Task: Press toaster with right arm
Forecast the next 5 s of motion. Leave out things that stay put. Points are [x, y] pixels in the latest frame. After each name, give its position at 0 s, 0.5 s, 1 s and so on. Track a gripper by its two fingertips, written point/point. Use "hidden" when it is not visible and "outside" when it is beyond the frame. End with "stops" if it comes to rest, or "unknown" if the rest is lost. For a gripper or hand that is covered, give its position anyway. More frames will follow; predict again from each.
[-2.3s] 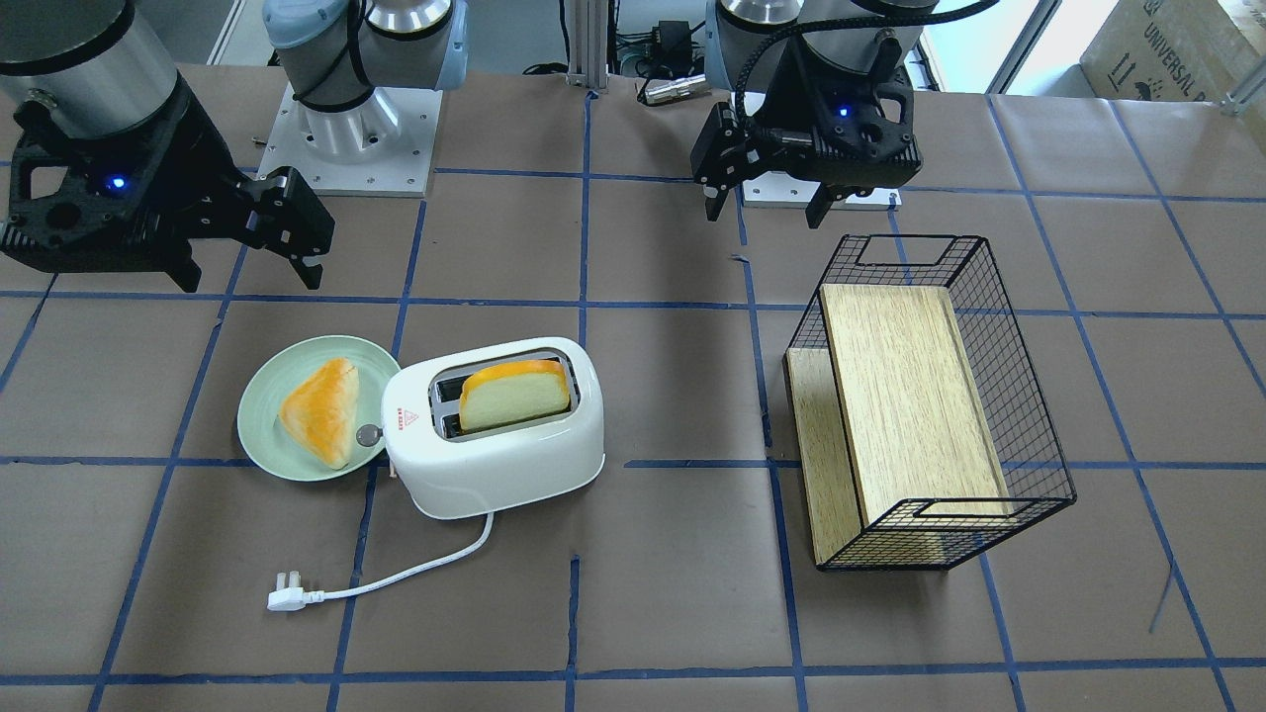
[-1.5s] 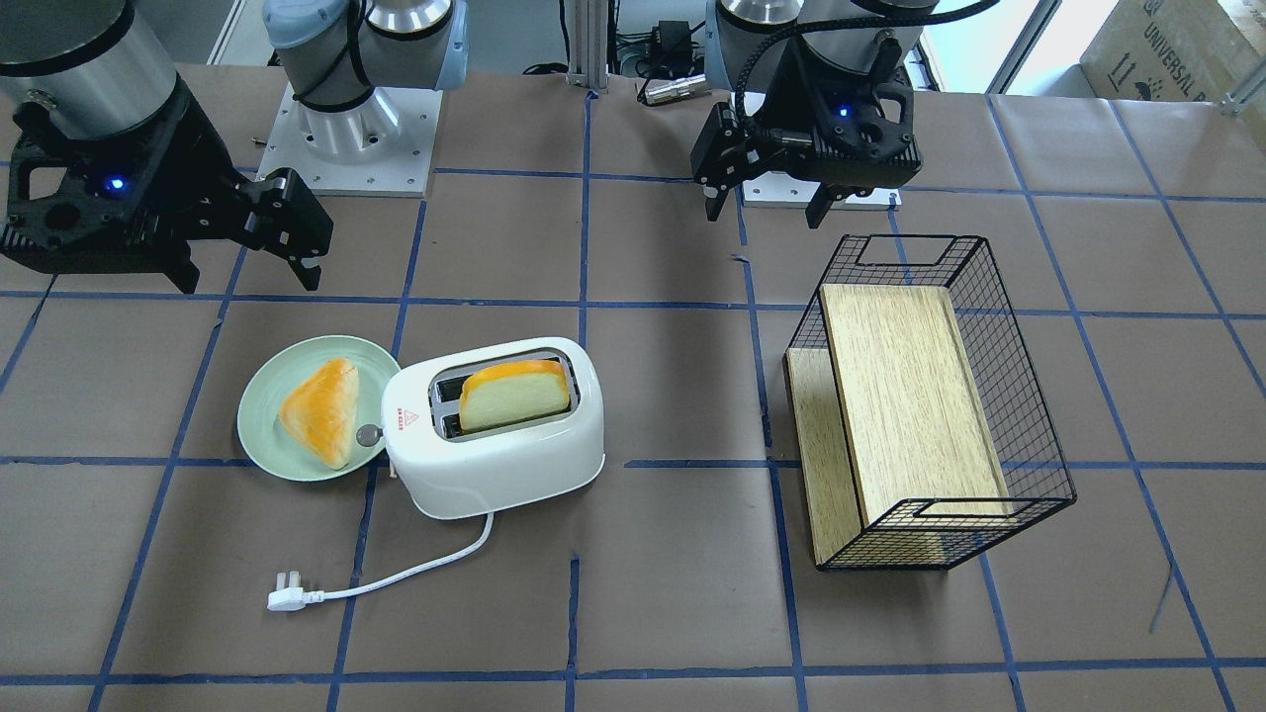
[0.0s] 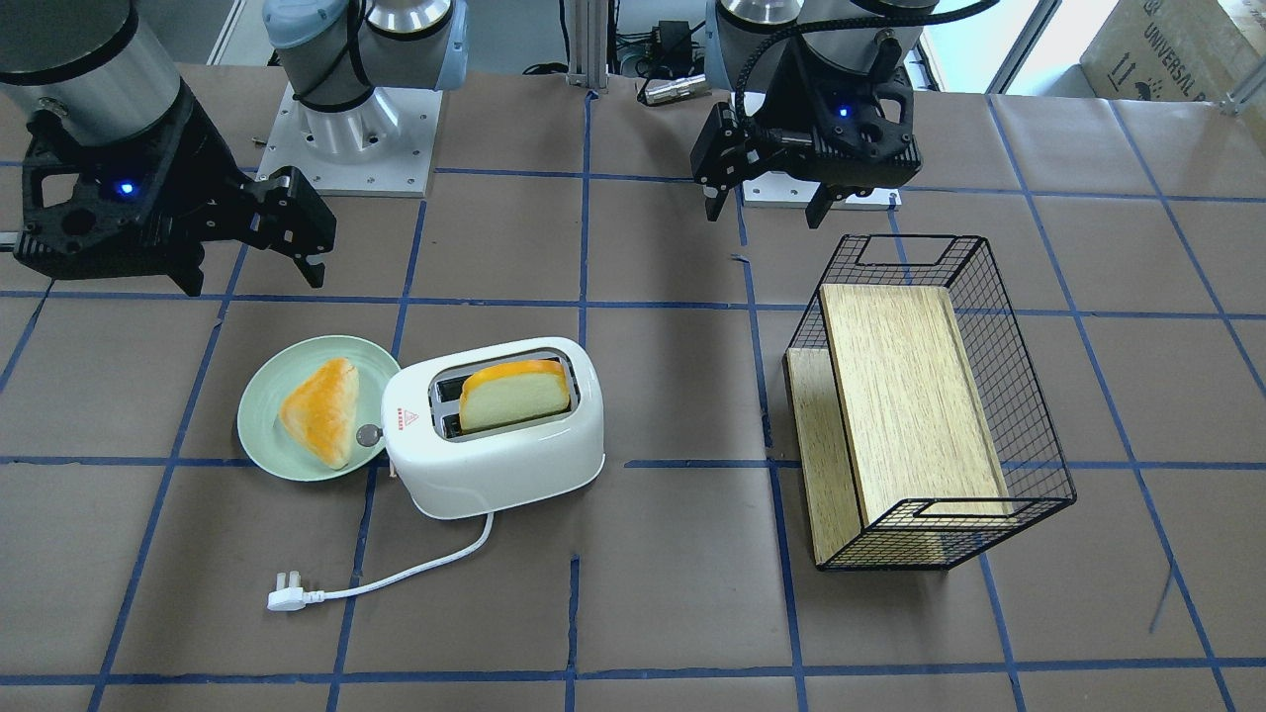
left gripper: [316, 283]/[194, 293] [312, 281]/[216, 320] [308, 315]/[262, 350] [308, 381]/[295, 397] [316, 422]/[308, 429] [332, 422]/[324, 429] [348, 423]/[340, 429] [357, 425]/[349, 431] [365, 427]/[357, 433] [372, 429]/[364, 435] [375, 438]/[367, 444]

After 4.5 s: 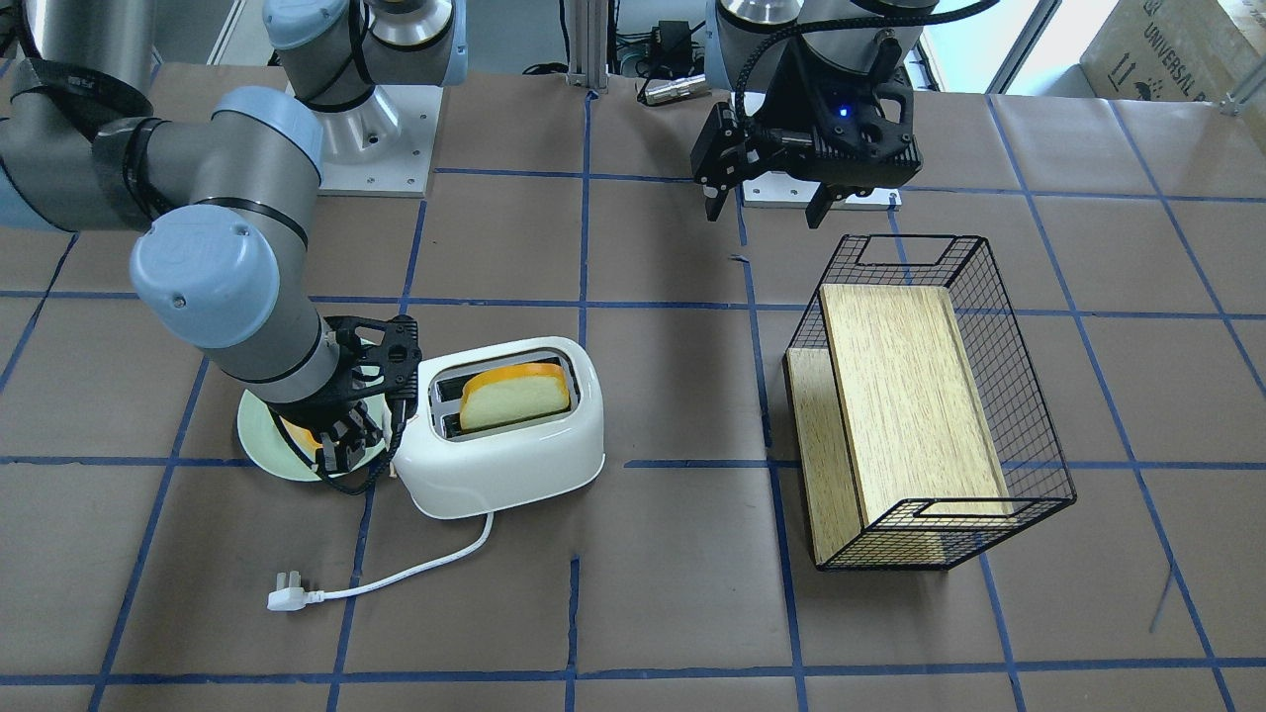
grey toaster lever knob: [370, 437] [373, 446] [375, 455] [376, 460] [377, 463] [378, 466] [376, 457] [373, 444] [370, 431] stops
left gripper: [372, 429]/[364, 435] [375, 438]/[367, 444] [377, 447]/[369, 453] [378, 452]/[370, 458] [379, 455]/[371, 461] [380, 458]/[372, 464] [368, 431]/[361, 438] [355, 398]/[347, 406] [341, 364]/[333, 374] [337, 331]/[321, 347] [340, 304]/[313, 325]

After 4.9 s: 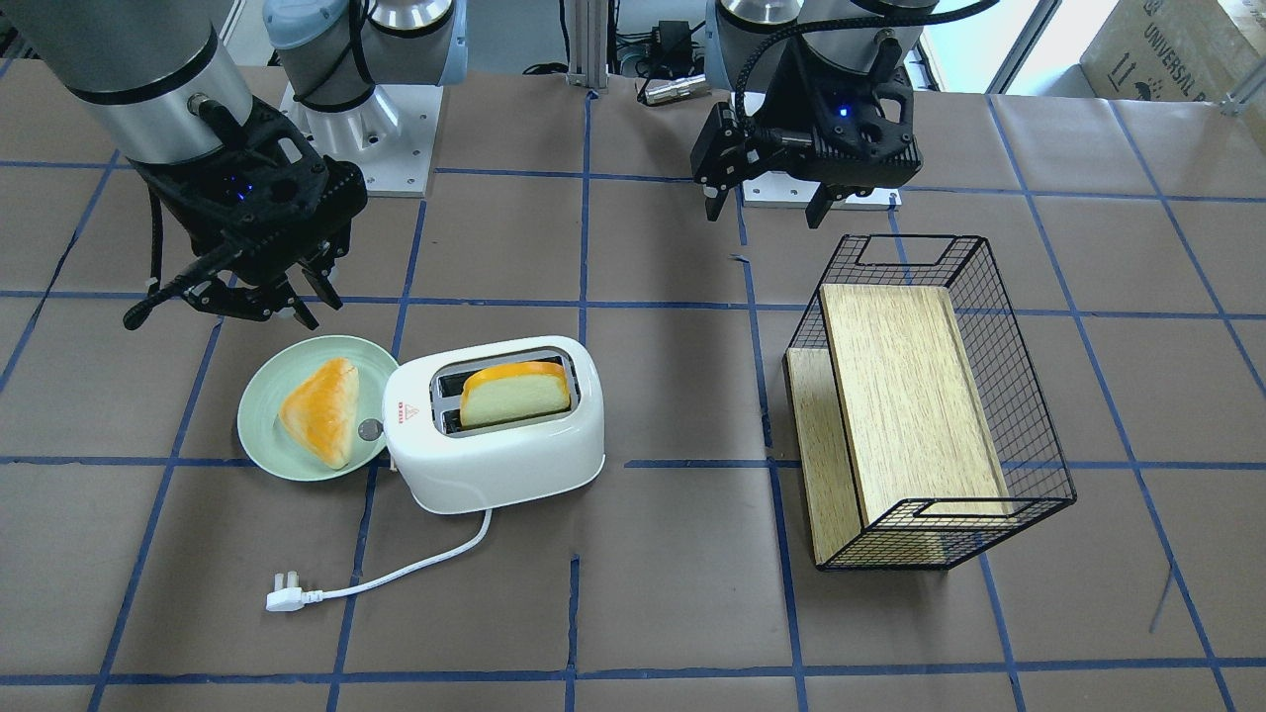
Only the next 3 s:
left gripper: [336, 305]/[313, 326] [358, 303]/[314, 319] [358, 289]/[273, 310] [356, 275]/[228, 301] [357, 284]/[230, 302] [357, 293]/[233, 303] [358, 303]/[235, 305]

